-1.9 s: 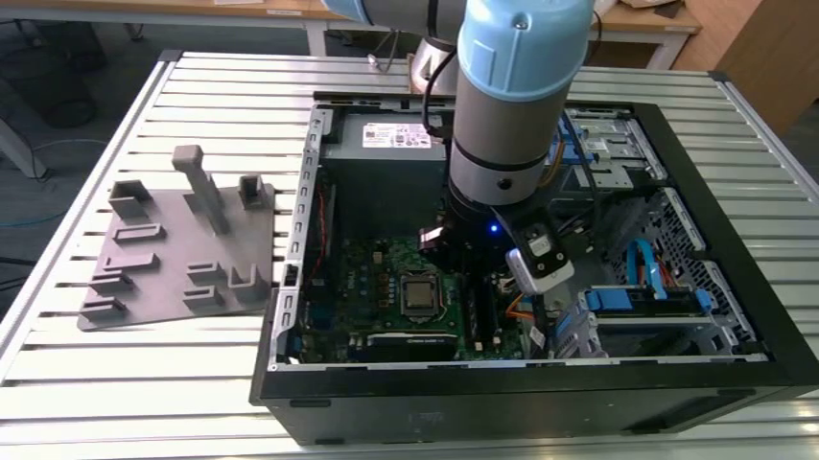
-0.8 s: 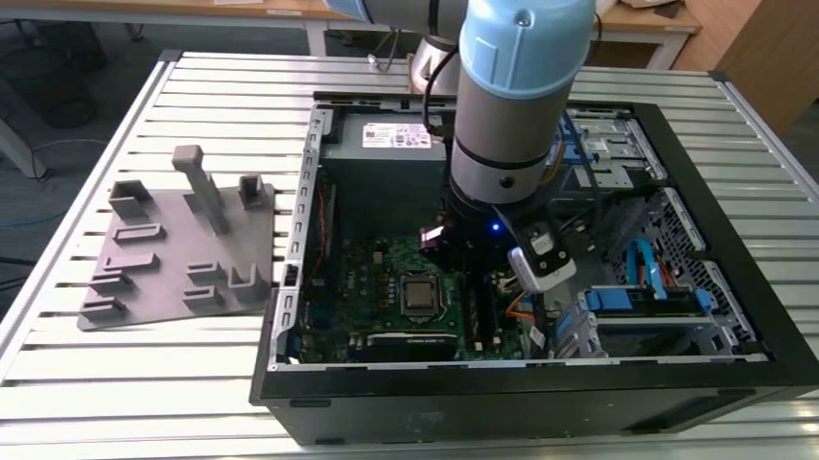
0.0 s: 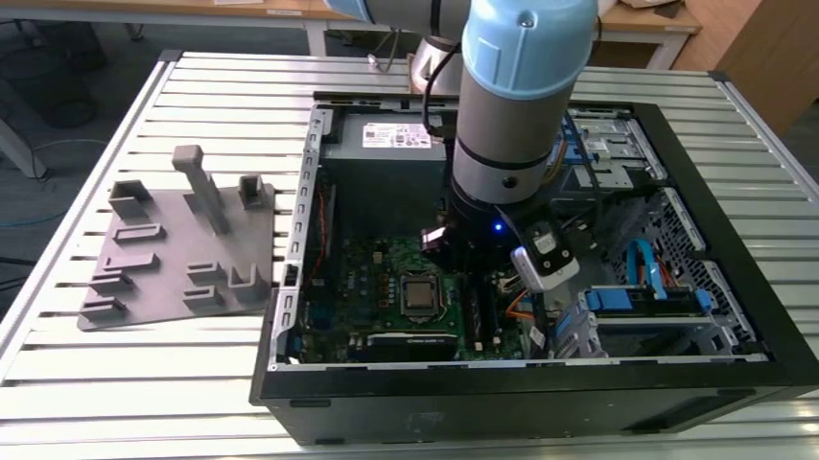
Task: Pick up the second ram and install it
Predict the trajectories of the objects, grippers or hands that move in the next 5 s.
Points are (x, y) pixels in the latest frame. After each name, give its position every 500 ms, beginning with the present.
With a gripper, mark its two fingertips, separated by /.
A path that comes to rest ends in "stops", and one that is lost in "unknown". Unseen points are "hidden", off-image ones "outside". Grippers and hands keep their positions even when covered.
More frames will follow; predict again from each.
gripper: (475, 284)/(471, 284) (474, 286)/(471, 286) (475, 287)/(471, 287) (475, 287)/(471, 287) (478, 286)/(468, 286) (482, 276)/(471, 276) (482, 264)/(475, 265) stops

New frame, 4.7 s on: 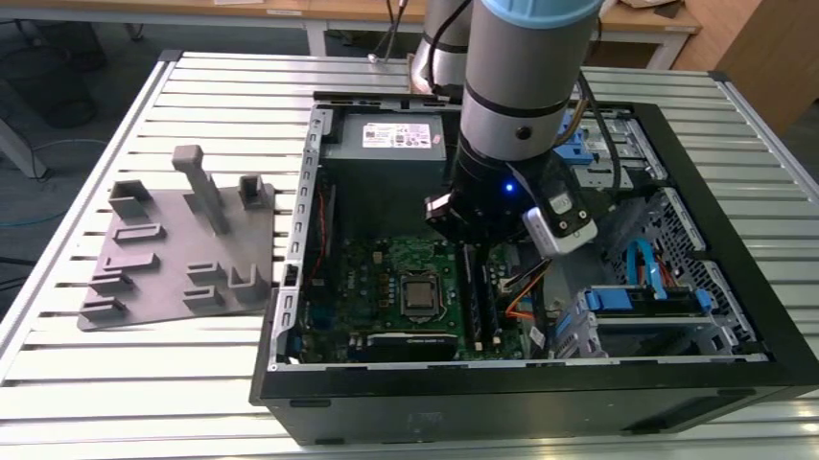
gripper: (479, 260)/(479, 260) (478, 258)/(477, 258) (474, 250)/(474, 250) (471, 245)/(470, 245) (469, 248)/(469, 248) (469, 249)/(468, 249) (468, 250)/(468, 250) (469, 248)/(468, 248) (470, 249)/(469, 249) (471, 262)/(471, 262) (473, 276)/(473, 276)

